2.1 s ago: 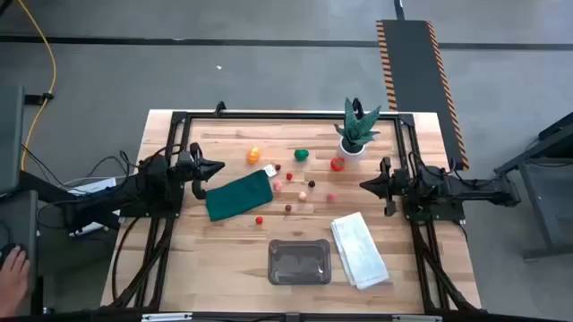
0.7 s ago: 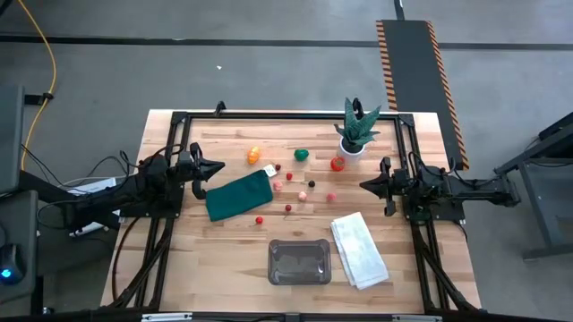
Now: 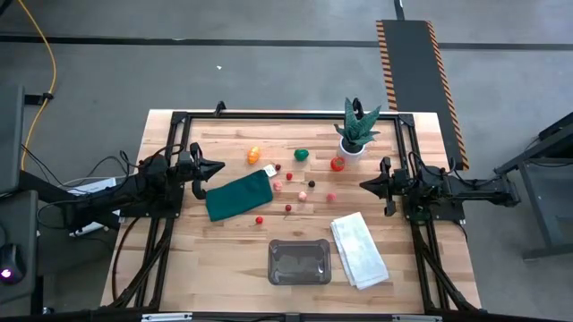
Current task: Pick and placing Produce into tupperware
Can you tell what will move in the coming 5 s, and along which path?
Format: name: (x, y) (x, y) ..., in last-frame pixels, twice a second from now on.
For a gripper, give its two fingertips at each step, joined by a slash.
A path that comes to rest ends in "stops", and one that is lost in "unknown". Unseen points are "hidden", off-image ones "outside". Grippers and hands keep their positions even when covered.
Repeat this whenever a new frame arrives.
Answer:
robot's right gripper: (359, 185)/(359, 185) (359, 185)/(359, 185) (359, 185)/(359, 185) (365, 175)/(365, 175) (362, 164)/(362, 164) (355, 182)/(355, 182) (352, 190)/(352, 190) (351, 196)/(351, 196) (351, 197)/(351, 197) (351, 199)/(351, 199) (350, 202)/(350, 196)

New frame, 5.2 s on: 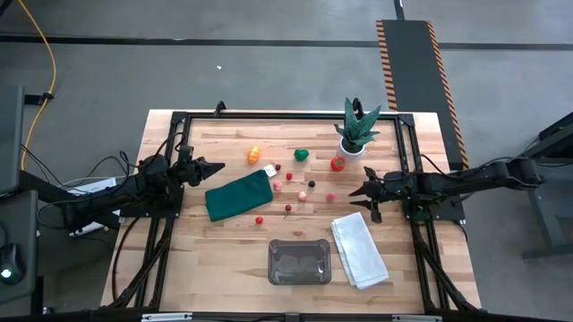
pink radish: (331, 197) (331, 197) (331, 197) (329, 196) (326, 196) (325, 196) (324, 196) (324, 196) (321, 191) (325, 180) (338, 166)
robot's right gripper: (349, 203)/(348, 196) (342, 205)/(342, 195) (337, 205)/(337, 194) (328, 203)/(329, 192) (322, 201)/(323, 191) (322, 202)/(323, 191) (323, 201)/(323, 192) (323, 200)/(323, 193) (318, 198)/(319, 190) (322, 185)/(322, 177) (340, 170)/(339, 162)

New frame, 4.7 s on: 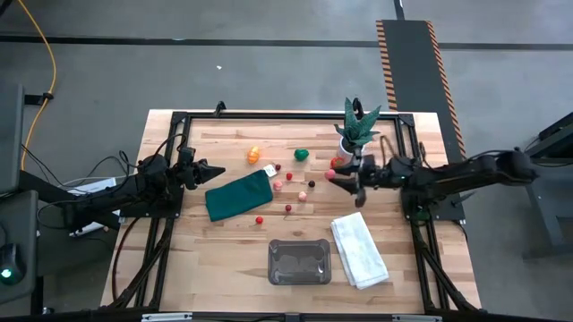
pink radish: (329, 174) (344, 160) (344, 161) (334, 188) (320, 206) (309, 218) (301, 231) (297, 243) (298, 252) (298, 257) hidden
robot's right gripper: (328, 179)/(328, 171) (343, 166)/(341, 157) (344, 168)/(342, 158) (336, 194)/(332, 184) (322, 211)/(318, 201) (305, 231)/(302, 221) (298, 244)/(296, 234) (301, 247)/(299, 237) (302, 257)/(300, 247) (297, 261)/(295, 252) (290, 260)/(288, 251)

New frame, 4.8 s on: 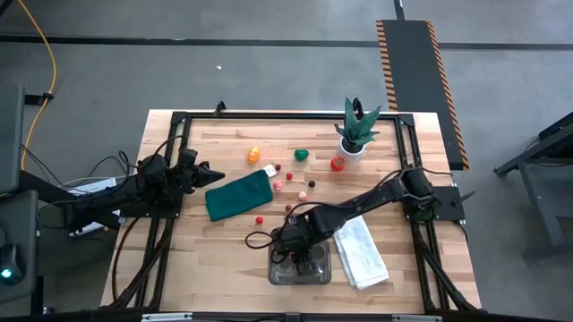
robot's right gripper: (293, 259)/(291, 250) (287, 261)/(285, 252) (284, 259)/(282, 250) (283, 262)/(280, 253) (283, 261)/(281, 253) (285, 264)/(282, 253) (285, 263)/(282, 251) (286, 252)/(284, 239) (289, 232)/(288, 219) (285, 193)/(286, 180) (297, 145)/(300, 134)

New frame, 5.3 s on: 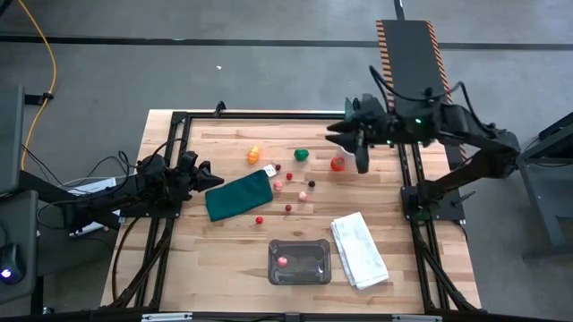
robot's left gripper: (224, 182)/(224, 182) (223, 185)/(223, 185) (222, 188)/(222, 188) (217, 187)/(217, 187) (220, 183)/(220, 183) (232, 195)/(232, 195) (238, 214)/(238, 214) (246, 218)/(246, 219) (248, 212)/(248, 220) (253, 215)/(254, 223) (253, 214)/(255, 223)
robot's right gripper: (326, 137)/(327, 129) (323, 147)/(323, 147) (319, 161)/(319, 161) (323, 172)/(323, 172) (323, 173)/(323, 173) (323, 173)/(323, 173) (324, 176)/(324, 176) (324, 179)/(324, 179) (324, 181)/(324, 181) (324, 184)/(324, 184) (324, 186)/(324, 186)

